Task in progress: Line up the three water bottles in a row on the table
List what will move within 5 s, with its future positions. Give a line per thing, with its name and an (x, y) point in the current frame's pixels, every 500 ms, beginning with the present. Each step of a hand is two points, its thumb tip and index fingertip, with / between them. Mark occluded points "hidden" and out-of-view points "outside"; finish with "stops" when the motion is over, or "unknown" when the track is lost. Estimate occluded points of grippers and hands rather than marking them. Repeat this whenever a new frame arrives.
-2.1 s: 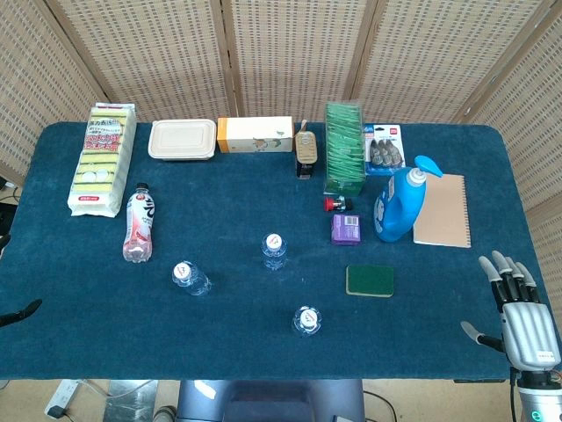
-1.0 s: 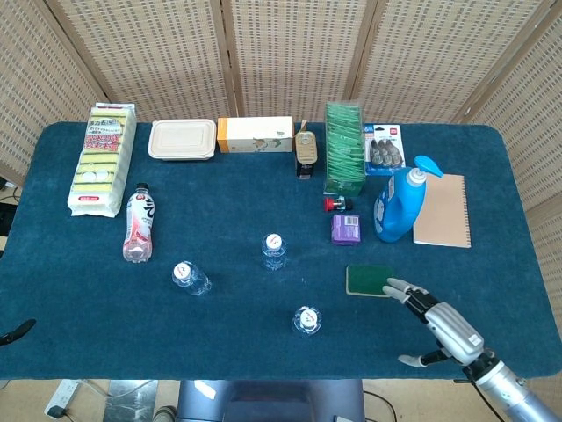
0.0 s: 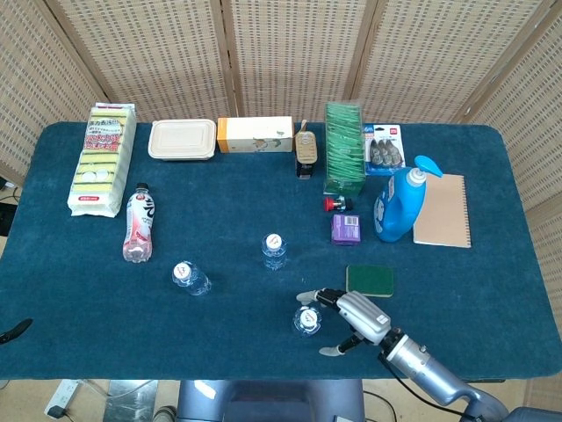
clear water bottle with white cap: (307, 321) (311, 316) (315, 290) (318, 270) (326, 267) (329, 272) stops
left robot hand: (32, 320)/(0, 252) (30, 321)/(0, 253) (29, 323)/(0, 256) (27, 325)/(0, 257) (24, 325)/(0, 258) stops
right robot hand: (321, 351)/(298, 297) (313, 332)/(301, 298) (315, 305)/(307, 274) (318, 285)/(310, 253) (327, 282)/(314, 244) (335, 283)/(325, 218) (314, 279)/(292, 209) (290, 279)/(262, 217) (279, 277)/(256, 226) (275, 269)/(259, 236) (277, 270)/(262, 245)

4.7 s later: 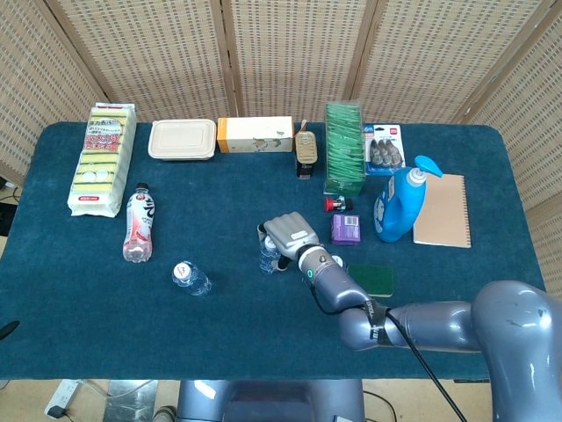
clear water bottle with white cap: (270, 254) (273, 262) (276, 266) (280, 268) stops
left robot hand: (18, 322)/(0, 255) (22, 326)/(0, 259) (25, 328)/(0, 260) (21, 327)/(0, 259) (20, 328)/(0, 260) (20, 328)/(0, 260) (26, 326)/(3, 257) (45, 328)/(25, 257) (80, 322)/(68, 254) (140, 310)/(142, 244) (188, 302)/(195, 242)
right robot hand: (274, 266)/(261, 241) (279, 273)/(263, 248) (284, 277)/(266, 253) (286, 281)/(269, 258) (286, 281)/(264, 252) (292, 282)/(263, 244) (327, 287)/(295, 228) (426, 293)/(423, 226) (448, 324)/(457, 257) (456, 330)/(467, 262) (458, 329)/(470, 261)

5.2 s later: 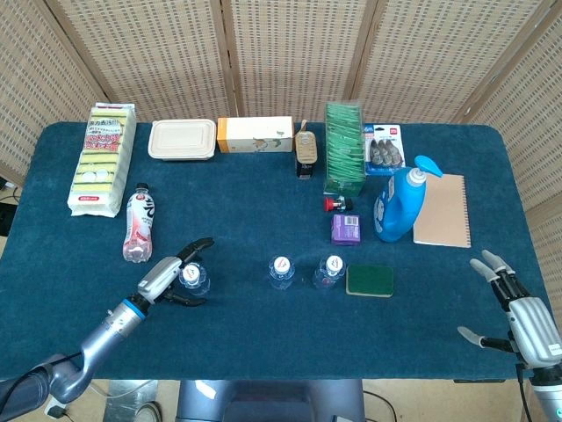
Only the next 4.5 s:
clear water bottle with white cap: (195, 279) (195, 278) (220, 276) (232, 274) stops
left robot hand: (205, 300)/(213, 242) (204, 294)/(213, 270) (231, 292)/(237, 269) (242, 291)/(248, 266) (246, 289)/(253, 266) (250, 288)/(259, 256) (247, 291)/(257, 235) (247, 289)/(255, 233) (243, 291)/(251, 231) (236, 289)/(243, 228)

